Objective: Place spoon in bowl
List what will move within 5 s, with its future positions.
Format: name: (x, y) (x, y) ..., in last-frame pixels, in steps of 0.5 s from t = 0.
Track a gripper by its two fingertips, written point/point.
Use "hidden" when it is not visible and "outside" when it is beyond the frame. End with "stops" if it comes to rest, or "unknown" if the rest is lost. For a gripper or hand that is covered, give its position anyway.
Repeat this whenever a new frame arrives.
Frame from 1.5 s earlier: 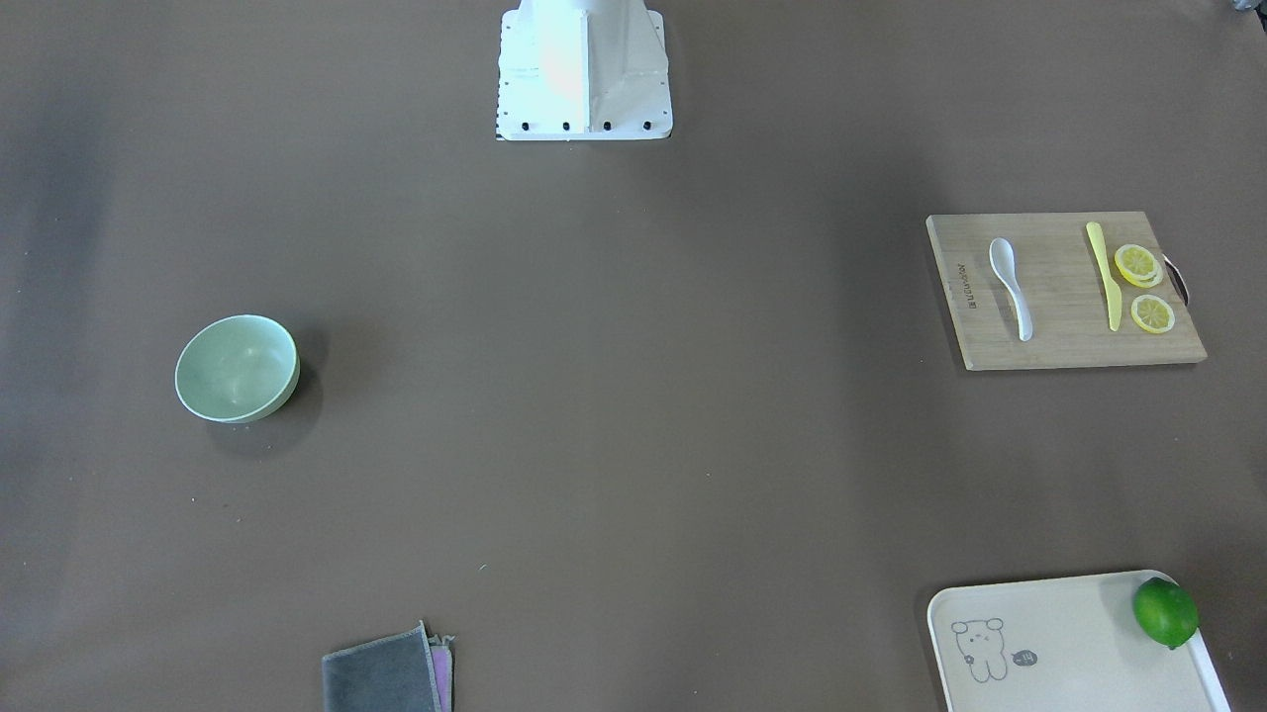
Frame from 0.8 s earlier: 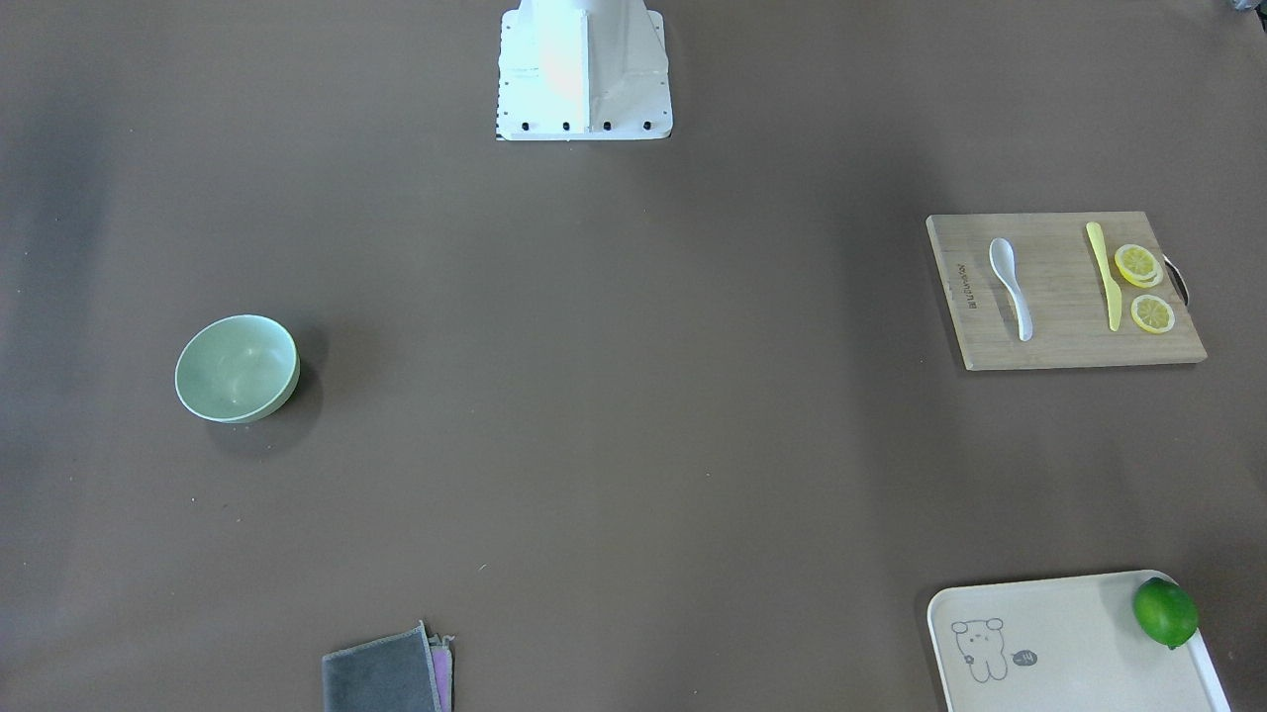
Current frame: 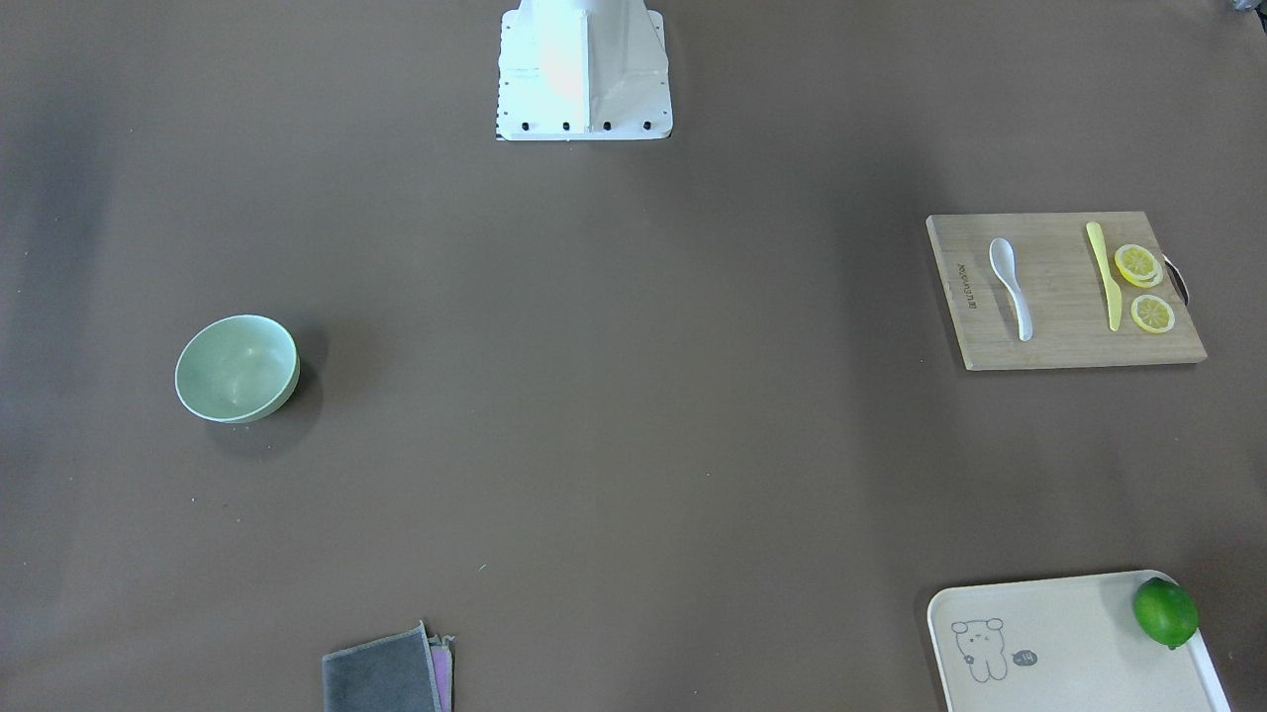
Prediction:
light green bowl: (238, 368) (238, 368) (238, 368) (238, 368) (238, 368) (238, 368) (305, 345) (405, 311) (505, 277) (573, 246) (592, 231)
robot's left gripper: outside outside outside/(1265, 261) outside/(1198, 270) (1219, 286)/(1147, 277) (1168, 293)/(1099, 287) (1121, 288)/(1056, 286) (1081, 293)/(1022, 294) (1051, 309)/(1000, 309) (1034, 310)/(999, 310) (1029, 311)/(1004, 311)
robot's right gripper: outside outside outside (85, 317)/(11, 326) (185, 344)/(115, 352) (225, 363)/(167, 369) (239, 367)/(232, 368) (366, 340)/(363, 340) (470, 285)/(468, 285) (533, 249)/(530, 250) (546, 235)/(543, 235)

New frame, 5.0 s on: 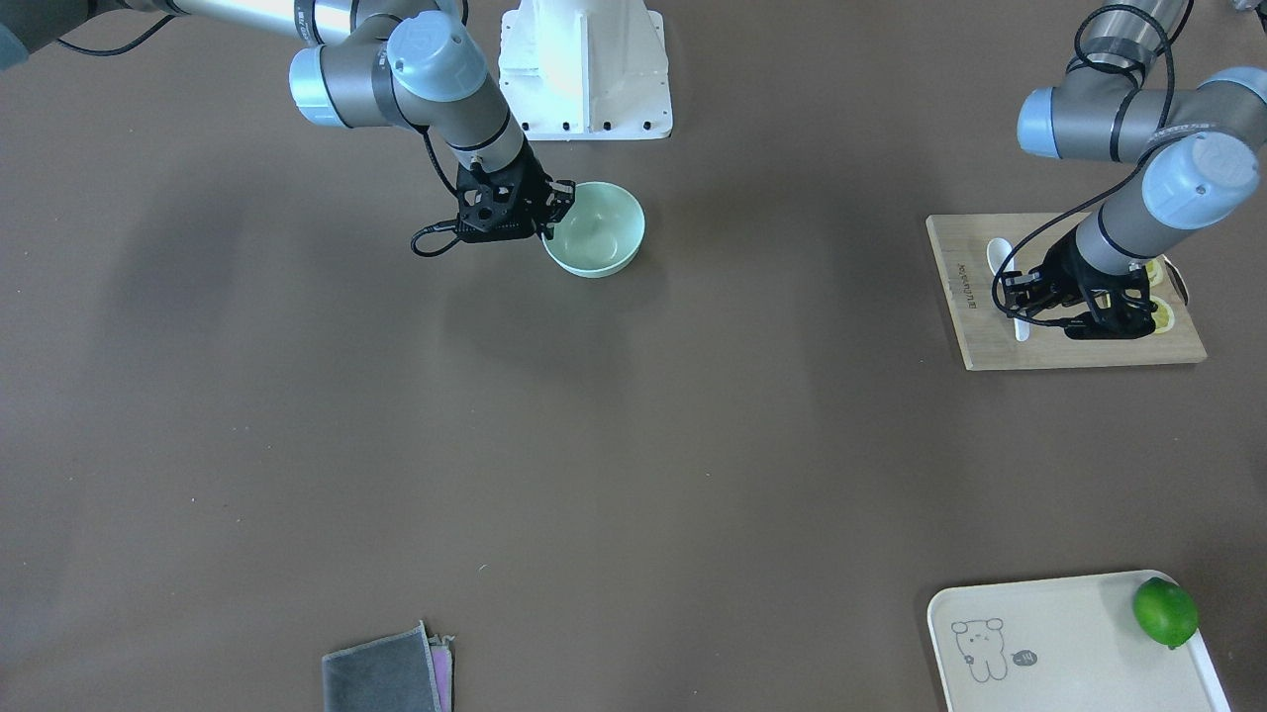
white spoon: (1008, 283) (998, 288) (957, 285) (846, 268) (721, 254) (623, 243) (612, 244) (602, 245) stops
robot's left gripper: (1028, 311)/(1005, 311) (1021, 312)/(1010, 312) (988, 325)/(976, 325) (873, 303)/(860, 304) (710, 276)/(698, 277) (637, 271)/(624, 273) (675, 262)/(613, 268) (833, 266)/(755, 261) (1130, 298)/(1042, 278) outside/(1233, 274) outside
robot's right gripper: (546, 234)/(543, 234) (561, 229)/(530, 233) (499, 220)/(435, 228) (364, 242)/(297, 252) (276, 256)/(206, 267) (240, 261)/(168, 269) (182, 264)/(106, 272) (107, 258)/(28, 268) (56, 261)/outside outside outside

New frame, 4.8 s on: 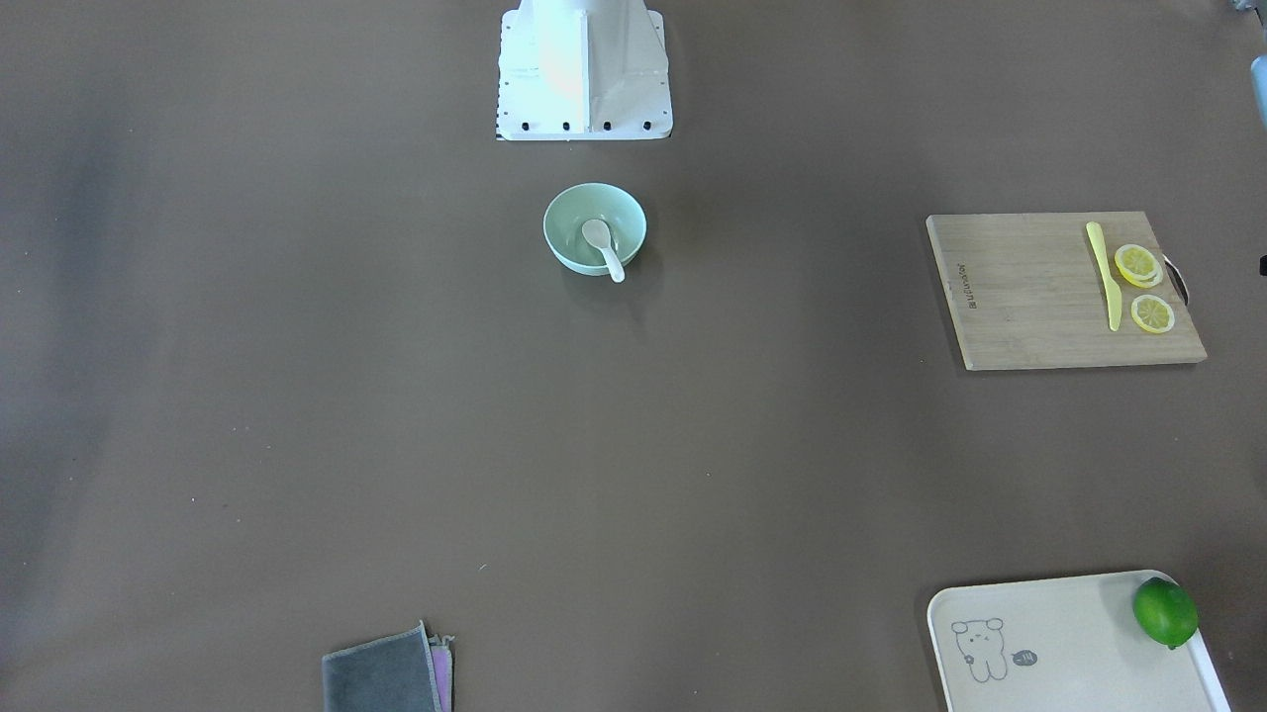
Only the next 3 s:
robot's left gripper: outside/(1265, 269) outside stops

